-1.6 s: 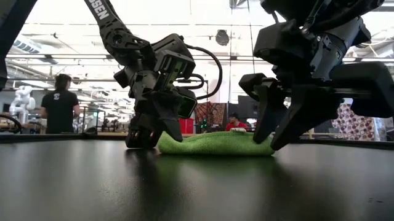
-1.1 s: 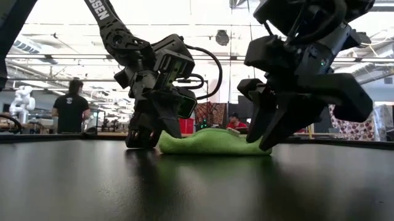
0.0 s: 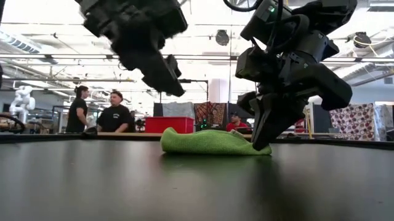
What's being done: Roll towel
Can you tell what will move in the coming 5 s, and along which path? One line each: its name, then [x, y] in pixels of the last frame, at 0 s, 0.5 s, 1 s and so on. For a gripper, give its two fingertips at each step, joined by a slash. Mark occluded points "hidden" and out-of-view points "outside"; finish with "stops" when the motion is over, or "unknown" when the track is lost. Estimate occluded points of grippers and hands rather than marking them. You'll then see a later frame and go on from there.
green towel: [215, 142] [216, 143] [217, 144] [218, 142] [220, 138] [215, 141] [214, 143] [215, 143] [219, 142] [225, 141] [231, 140]
left gripper: [180, 96]/[184, 93] [178, 118]/[183, 111] [175, 141]/[182, 130] [174, 149]/[182, 137] [176, 136]/[183, 126] [170, 140]/[168, 135] [167, 147]/[156, 147] [169, 145]/[155, 148] [170, 143]/[158, 146] [168, 140]/[165, 139] [166, 137]/[172, 132]
right gripper: [255, 150]/[252, 142] [256, 150]/[253, 142] [257, 149]/[253, 142] [259, 146]/[254, 139] [262, 138]/[257, 131] [255, 128]/[250, 124] [261, 119]/[251, 117] [269, 128]/[256, 125] [272, 138]/[261, 134] [276, 138]/[270, 134] [281, 137]/[278, 134]

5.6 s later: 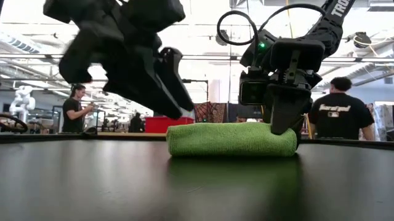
left gripper: [179, 118]/[191, 110] [179, 138]/[196, 126] [179, 160]/[191, 141] [193, 156]/[193, 141] [192, 151]/[184, 141] [191, 146]/[173, 143] [189, 142]/[163, 146] [188, 136]/[161, 147] [187, 127]/[163, 144] [183, 125]/[171, 135] [176, 130]/[184, 122]
right gripper: [276, 134]/[294, 147] [276, 133]/[295, 149] [276, 133]/[296, 149] [276, 124]/[293, 134] [286, 115]/[279, 120] [290, 117]/[269, 117] [285, 140]/[266, 131] [279, 158]/[265, 141] [282, 155]/[273, 139] [283, 151]/[277, 138] [280, 147]/[285, 142]

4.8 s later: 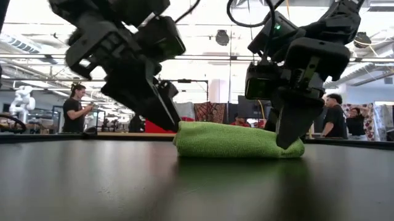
left gripper: [177, 131]/[183, 126] [174, 128]/[185, 117] [181, 145]/[191, 131] [192, 154]/[190, 140] [198, 143]/[182, 141] [194, 135]/[166, 143] [194, 136]/[161, 148] [191, 130]/[158, 148] [183, 124]/[165, 140] [176, 124]/[185, 120] [176, 136]/[191, 123]
right gripper: [282, 149]/[277, 136] [278, 145]/[297, 150] [274, 140]/[297, 151] [273, 132]/[293, 141] [273, 115]/[279, 120] [286, 114]/[273, 114] [302, 139]/[281, 130] [291, 159]/[280, 141] [283, 154]/[277, 138] [290, 146]/[280, 134] [283, 140]/[280, 134]

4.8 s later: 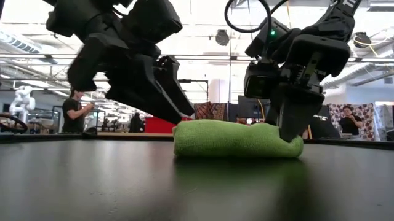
green towel: [237, 139] [233, 141] [233, 141] [232, 140] [230, 139] [225, 139] [222, 139] [221, 141] [215, 140] [218, 138] [225, 138]
left gripper: [180, 123]/[193, 114] [171, 155]/[188, 136] [187, 145]/[187, 133] [187, 143]/[178, 135] [187, 139]/[172, 136] [183, 139]/[158, 141] [180, 142]/[147, 147] [180, 139]/[146, 147] [176, 132]/[146, 145] [182, 122]/[173, 128] [176, 115]/[185, 113]
right gripper: [286, 142]/[280, 133] [277, 138]/[282, 136] [277, 138]/[282, 136] [268, 124]/[269, 122] [270, 117]/[267, 113] [289, 109]/[269, 107] [270, 124]/[255, 115] [271, 152]/[258, 134] [261, 155]/[259, 137] [265, 153]/[264, 136] [273, 150]/[284, 142]

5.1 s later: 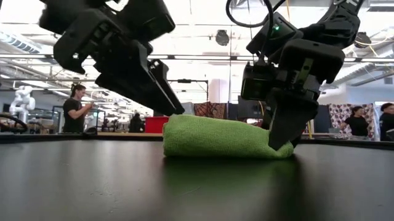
green towel: [226, 138] [226, 138] [226, 138] [227, 141] [228, 141] [227, 139] [224, 139] [222, 138] [219, 139] [216, 140] [214, 140]
left gripper: [173, 115]/[183, 112] [164, 125]/[175, 114] [167, 121]/[180, 107] [179, 150]/[187, 131] [186, 151]/[182, 132] [190, 150]/[177, 136] [186, 148]/[165, 140] [183, 146]/[153, 144] [181, 144]/[147, 146] [180, 141]/[147, 147] [179, 138]/[147, 148]
right gripper: [273, 150]/[289, 145] [272, 148]/[292, 147] [272, 148]/[292, 147] [272, 147]/[293, 149] [270, 140]/[289, 144] [254, 108]/[262, 106] [265, 112]/[260, 107] [275, 115]/[259, 108] [275, 125]/[256, 115] [267, 140]/[253, 126] [259, 155]/[251, 137]

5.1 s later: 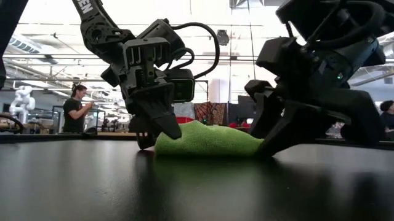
green towel: [213, 141] [218, 139] [223, 137] [221, 136] [220, 139] [222, 140] [222, 139] [223, 138] [223, 138] [221, 139] [218, 142]
left gripper: [179, 138]/[147, 148] [174, 122]/[158, 126] [170, 107]/[170, 104] [160, 110]/[171, 106] [163, 144]/[175, 130] [172, 152]/[169, 133] [171, 153]/[169, 133] [170, 153]/[170, 134] [170, 153]/[169, 134] [169, 151]/[167, 134] [167, 151]/[164, 134]
right gripper: [258, 158]/[250, 139] [263, 151]/[260, 138] [269, 145]/[271, 137] [259, 133]/[283, 151] [254, 131]/[285, 152] [253, 130]/[284, 150] [266, 117]/[275, 133] [278, 105]/[265, 115] [287, 104]/[260, 107] [284, 126]/[259, 118] [276, 147]/[255, 130]

